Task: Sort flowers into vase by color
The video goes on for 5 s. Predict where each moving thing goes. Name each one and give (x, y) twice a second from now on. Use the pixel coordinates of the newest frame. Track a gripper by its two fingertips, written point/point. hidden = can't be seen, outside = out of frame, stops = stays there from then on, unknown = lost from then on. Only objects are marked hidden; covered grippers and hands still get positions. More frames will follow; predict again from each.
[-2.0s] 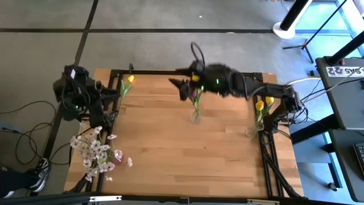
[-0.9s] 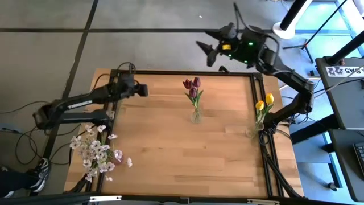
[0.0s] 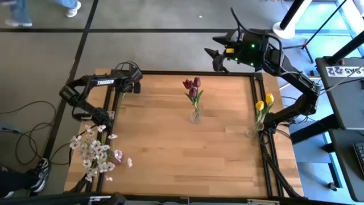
yellow tulip: (125, 89) (127, 91) (147, 75) (168, 67) (178, 76) (190, 81) (207, 86) (242, 91) (260, 99) (258, 109) (259, 112)
robot's left gripper: (121, 88)/(126, 88) (125, 92)/(129, 92) (146, 72)/(146, 72) (171, 70)/(171, 70) (175, 78)/(175, 78) (174, 77)/(175, 80) (142, 75)/(141, 81) (127, 70)/(126, 76) (126, 66)/(126, 71) (124, 62)/(125, 65) (125, 63)/(125, 66)
robot's right gripper: (205, 48)/(213, 38) (209, 58)/(216, 48) (222, 63)/(229, 53) (188, 74)/(190, 65) (172, 72)/(174, 65) (172, 69)/(172, 68) (210, 96)/(210, 96) (254, 97)/(254, 97) (260, 90)/(260, 90) (256, 109)/(255, 108) (268, 111)/(266, 105)

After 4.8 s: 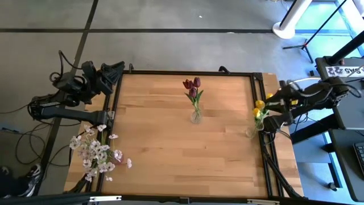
robot's left gripper: (125, 62)/(125, 65) (125, 63)/(126, 67) (133, 76)/(132, 81) (144, 96)/(143, 103) (137, 104)/(136, 111) (141, 108)/(140, 114) (142, 108)/(140, 114) (142, 108)/(140, 114) (142, 108)/(141, 114) (143, 110)/(142, 116) (144, 115)/(142, 121)
robot's right gripper: (261, 109)/(261, 104) (270, 110)/(269, 104) (269, 115)/(264, 108) (247, 131)/(246, 130) (242, 144)/(242, 144) (247, 163)/(247, 163) (245, 171)/(245, 171) (236, 159)/(236, 159) (232, 151)/(232, 151) (242, 153)/(242, 153) (240, 148)/(240, 148)

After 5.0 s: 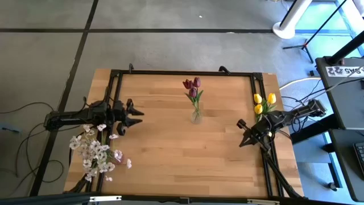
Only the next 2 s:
robot's right gripper: (240, 148)/(240, 148) (231, 136)/(231, 136) stops

